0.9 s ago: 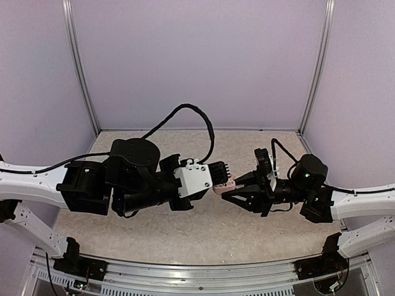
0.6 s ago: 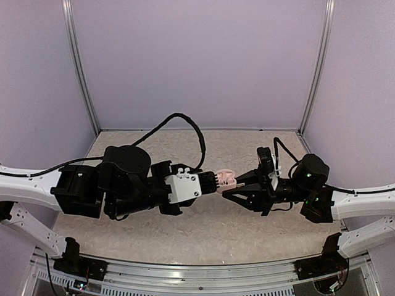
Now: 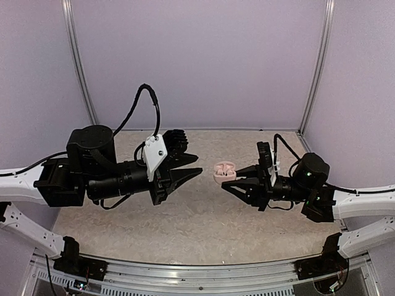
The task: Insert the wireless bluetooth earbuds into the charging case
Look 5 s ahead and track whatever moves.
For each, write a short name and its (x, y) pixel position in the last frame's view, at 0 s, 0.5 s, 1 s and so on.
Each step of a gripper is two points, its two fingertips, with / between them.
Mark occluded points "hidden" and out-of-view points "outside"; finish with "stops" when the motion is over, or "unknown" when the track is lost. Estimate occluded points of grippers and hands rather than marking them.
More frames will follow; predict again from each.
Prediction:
pink earbud charging case: (225, 173) (224, 175) (224, 177) (225, 177) (226, 177) (225, 177) (223, 178) (222, 180) (222, 179) (220, 176) (217, 179)
robot's left gripper: (197, 159)/(201, 170) (211, 167)/(215, 178) (214, 170)/(217, 178) (217, 171)/(219, 178) (203, 151)/(211, 174) (191, 142)/(205, 180) (211, 165)/(218, 203) (218, 171)/(221, 208) (205, 158)/(213, 201) (183, 139)/(205, 166) (177, 142)/(201, 166)
robot's right gripper: (223, 185)/(223, 179) (222, 187)/(222, 181) (222, 190)/(221, 184) (223, 191)/(222, 185) (225, 189)/(224, 182) (223, 191)/(222, 184) (222, 191)/(221, 184) (221, 192)/(220, 185) (220, 188)/(220, 182) (222, 175)/(225, 172) (216, 185)/(219, 184)

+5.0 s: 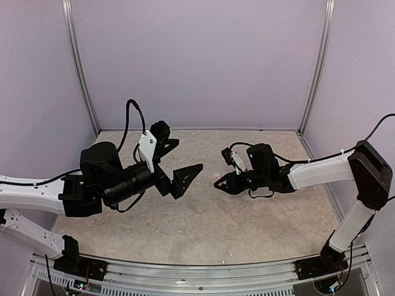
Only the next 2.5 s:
pink earbud charging case: (217, 179) (219, 183) stops
robot's left gripper: (178, 142)/(201, 165) (174, 144)/(198, 166) (173, 144)/(197, 165) (166, 139)/(191, 154) (140, 147)/(162, 146) (132, 177)/(154, 175)
robot's right gripper: (216, 185)/(219, 184) (216, 186)/(219, 185) (218, 188)/(225, 186) (219, 171)/(236, 165) (239, 149)/(258, 141) (253, 183)/(271, 173)

